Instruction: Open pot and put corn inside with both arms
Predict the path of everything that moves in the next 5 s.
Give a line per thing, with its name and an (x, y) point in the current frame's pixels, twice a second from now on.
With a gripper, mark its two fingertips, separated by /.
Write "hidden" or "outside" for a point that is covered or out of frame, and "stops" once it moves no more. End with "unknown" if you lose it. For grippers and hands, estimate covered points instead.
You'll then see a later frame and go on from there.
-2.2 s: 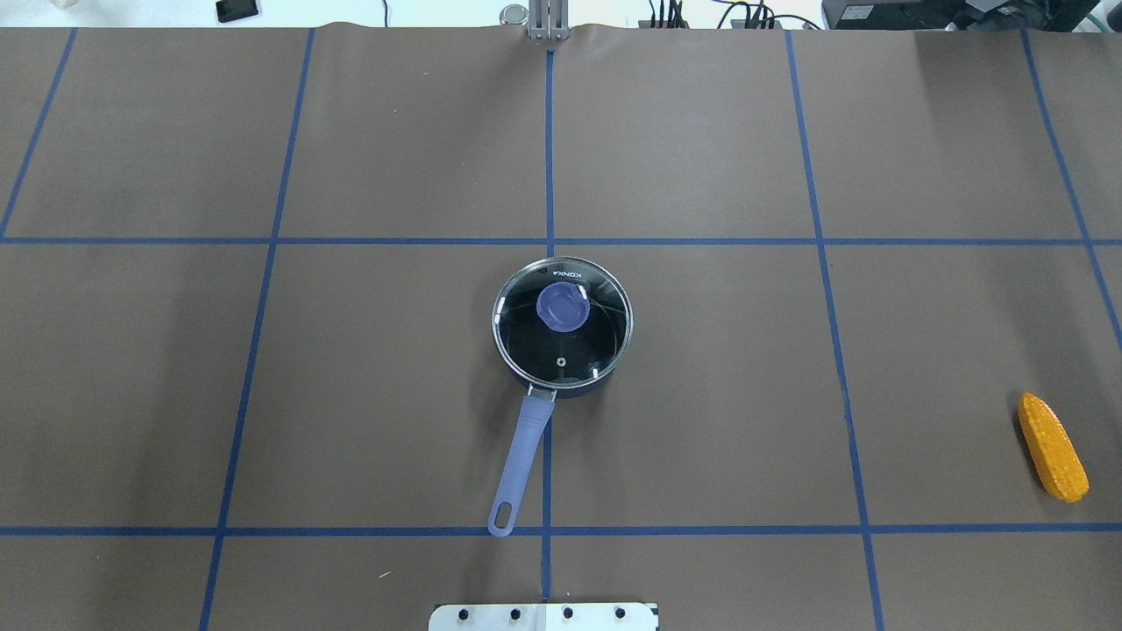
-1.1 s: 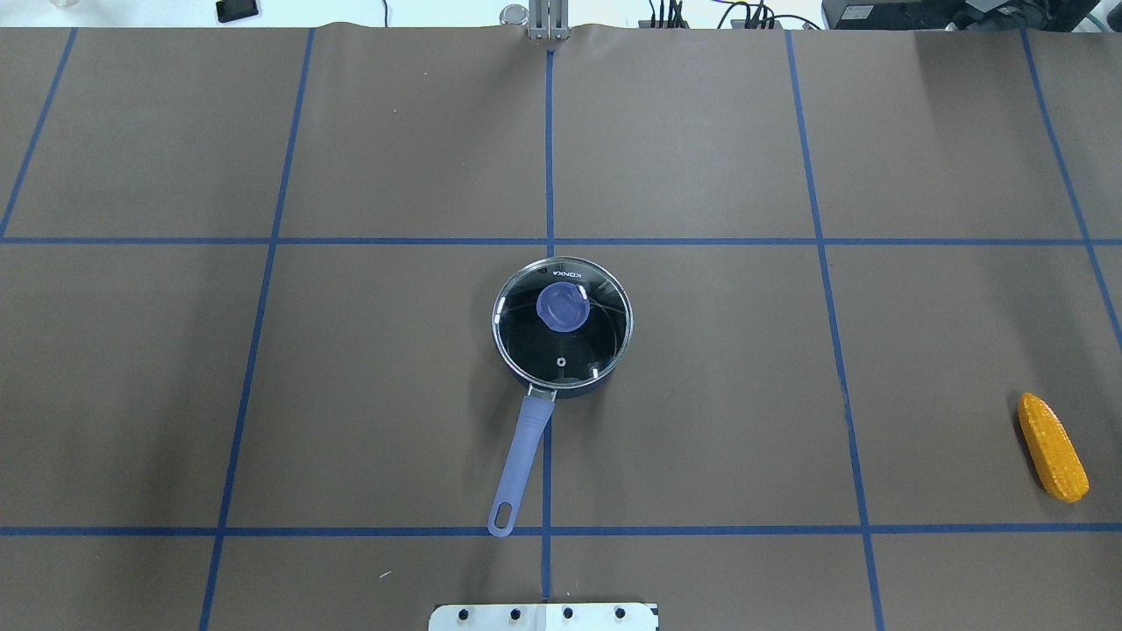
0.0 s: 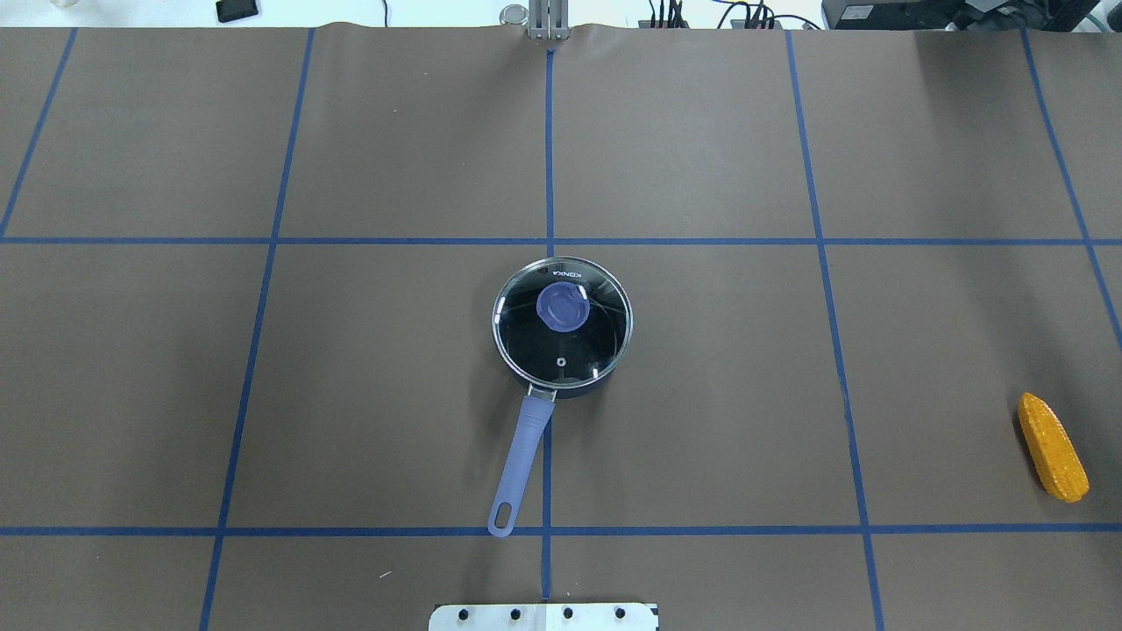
glass lid with blue knob: (563, 323) (563, 323) (563, 323) (563, 323) (563, 323) (563, 323) (563, 323) (563, 323) (564, 323) (569, 321) (518, 311)
robot's left gripper: outside (9, 137)/(78, 151) (238, 201)/(310, 200) (393, 256)/(467, 251) (512, 279)/(586, 269) (527, 300)/(600, 289) (531, 316)/(603, 307) (535, 319)/(607, 310) (537, 315)/(606, 307) (549, 314)/(598, 309) (544, 310)/(596, 305)

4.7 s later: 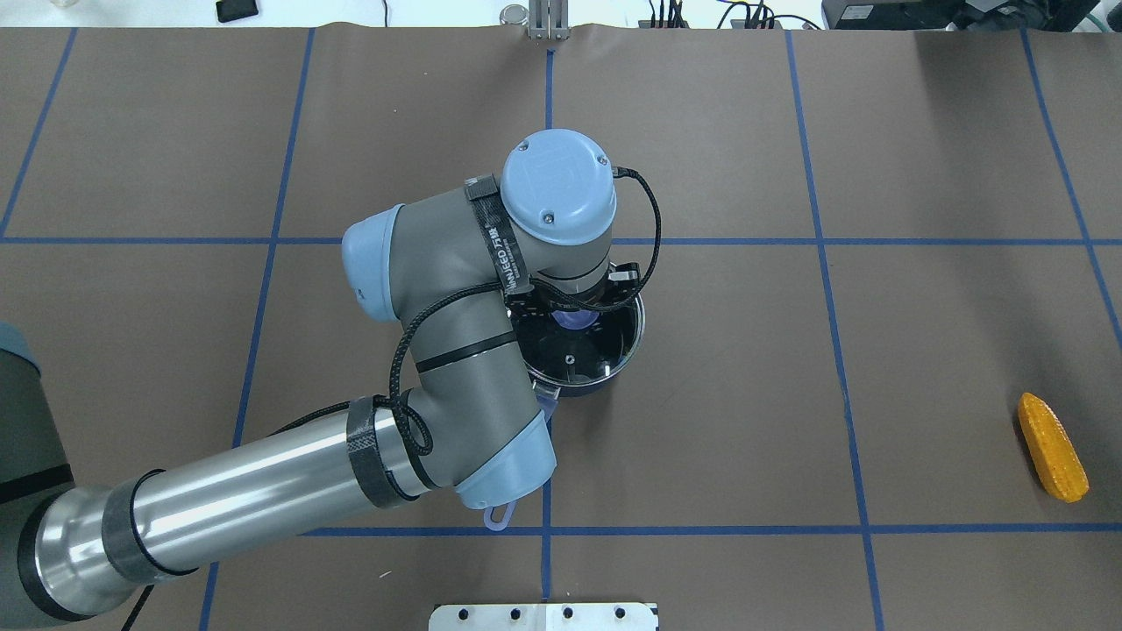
glass lid with blue knob: (573, 319) (470, 304) (366, 289) (279, 302) (205, 336) (131, 370) (125, 378) stops
robot's left gripper: (551, 313)/(600, 307) (513, 307)/(567, 303) (353, 276)/(406, 284) (203, 286)/(250, 301) (102, 335)/(143, 353) (91, 360)/(128, 378) (88, 363)/(127, 381) (76, 343)/(130, 369) outside outside outside
robot's right gripper: outside outside outside outside outside outside outside outside (1116, 193)/outside (1101, 260)/outside (1058, 370)/outside

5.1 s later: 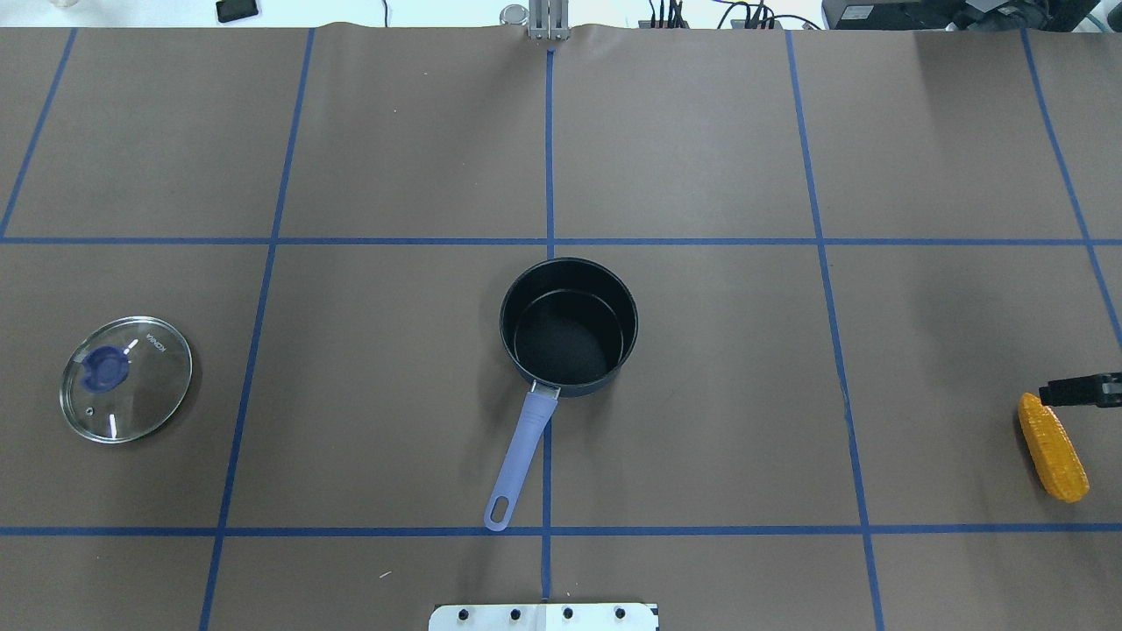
yellow corn cob: (1052, 447) (1052, 447) (1052, 447) (1031, 427) (948, 357) (812, 266) (693, 245) (603, 287) (573, 311) (569, 326) (559, 329)
robot's right gripper: (1048, 396)/(1120, 393) (1036, 436)/(1102, 428) (1027, 450)/(1082, 442) (1019, 441)/(1049, 436) (933, 362)/(960, 358) (785, 249)/(815, 248) (661, 238)/(695, 241) (573, 281)/(606, 285) (559, 308)/(589, 318) (551, 307)/(601, 325) (566, 252)/(636, 269)

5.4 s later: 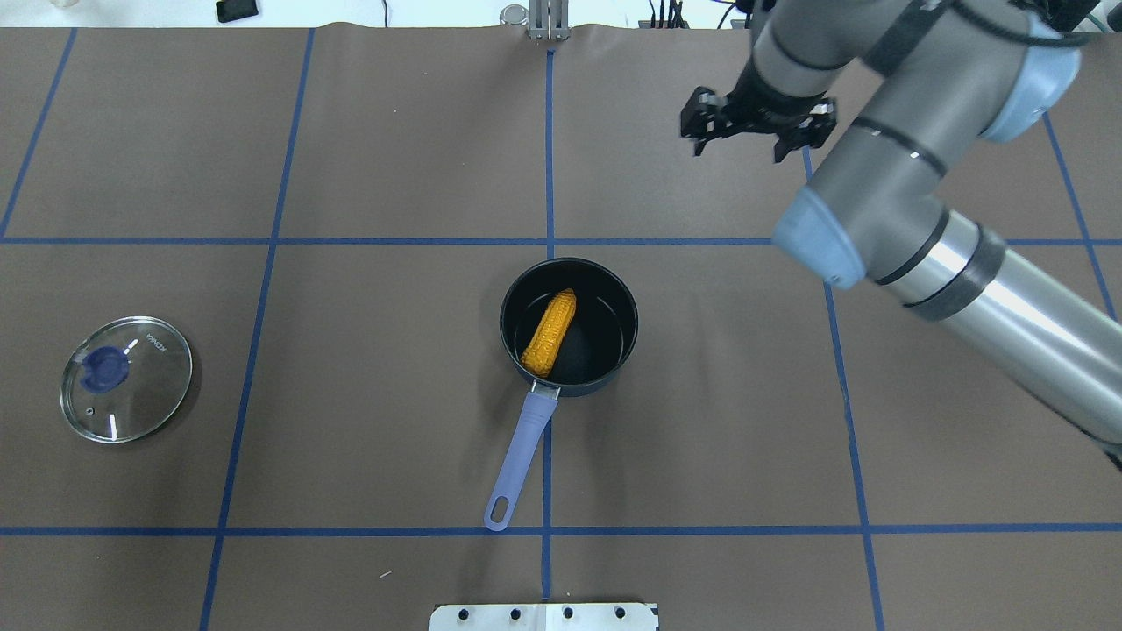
robot's right gripper: (696, 153)/(769, 160) (895, 96)/(968, 88) (1111, 152)/outside outside outside stops

